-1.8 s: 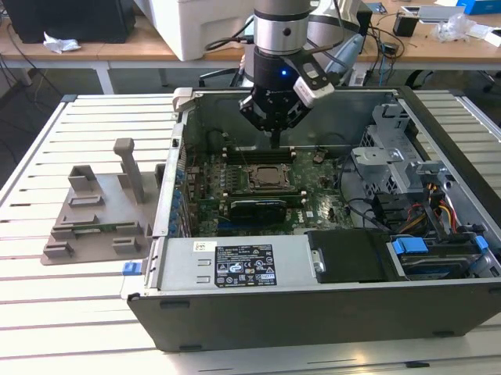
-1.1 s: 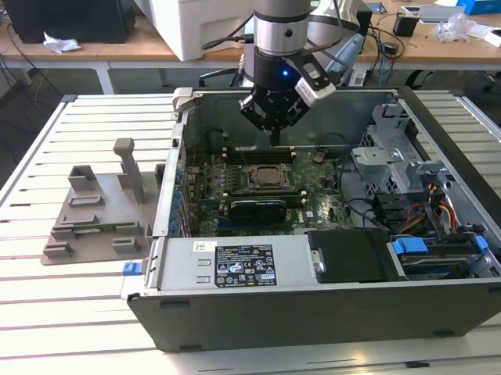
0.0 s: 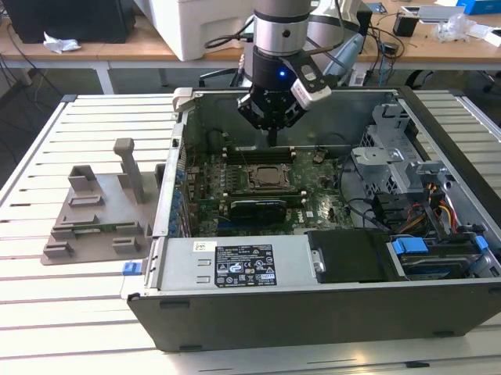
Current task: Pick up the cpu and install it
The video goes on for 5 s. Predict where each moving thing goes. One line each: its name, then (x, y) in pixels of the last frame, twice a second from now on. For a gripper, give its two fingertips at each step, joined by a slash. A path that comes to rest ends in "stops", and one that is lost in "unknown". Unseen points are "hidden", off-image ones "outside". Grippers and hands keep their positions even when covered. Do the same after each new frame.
metal CPU socket lever: (243, 156) (243, 156) (243, 156) (245, 156) (246, 155) (248, 155) (251, 155) (256, 156) (262, 157) stops
gripper: (270, 144)/(270, 144) (254, 144)/(254, 144) (238, 144)/(237, 144) (229, 142)/(228, 142) (230, 142)/(230, 142) (239, 142)/(238, 142) (249, 142)/(248, 142) (249, 143)/(249, 143) (250, 144)/(250, 144) (253, 148)/(253, 148) (257, 153)/(257, 153)

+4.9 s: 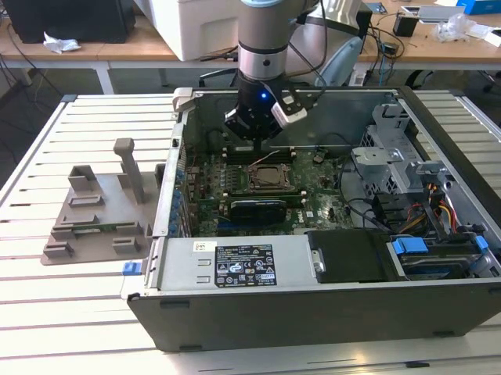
gripper: (256, 152)/(256, 152) (260, 155)/(259, 155) (268, 156)/(267, 156) (273, 160)/(273, 160) (274, 162)/(274, 162) (275, 164)/(275, 164) (275, 162)/(275, 162) (275, 159)/(275, 159) (277, 166)/(276, 166) (278, 174)/(278, 174) (279, 166)/(279, 166)

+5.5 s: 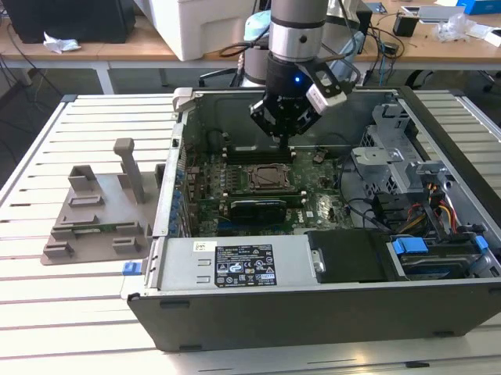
gripper: (281, 152)/(281, 152) (281, 150)/(281, 150) (281, 150)/(281, 150) (283, 164)/(282, 164) (280, 167)/(280, 167) (277, 175)/(276, 175) (273, 178)/(273, 178) (264, 182)/(264, 182) (257, 187)/(257, 187) (251, 190)/(250, 190) (246, 189)/(246, 189)

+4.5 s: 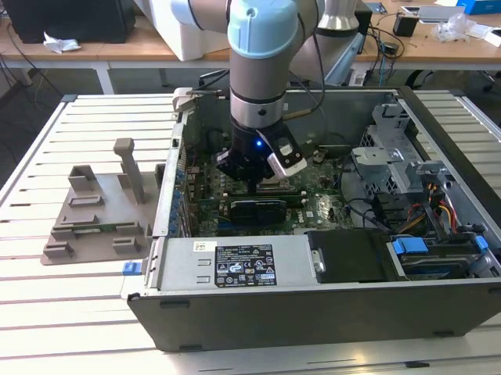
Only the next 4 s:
gripper: (251, 190)/(250, 190) (246, 189)/(246, 189) (245, 189)/(245, 189) (246, 189)/(246, 189) (246, 184)/(246, 184) (251, 178)/(251, 178) (262, 178)/(262, 178) (267, 181)/(267, 181) (268, 173)/(268, 174)

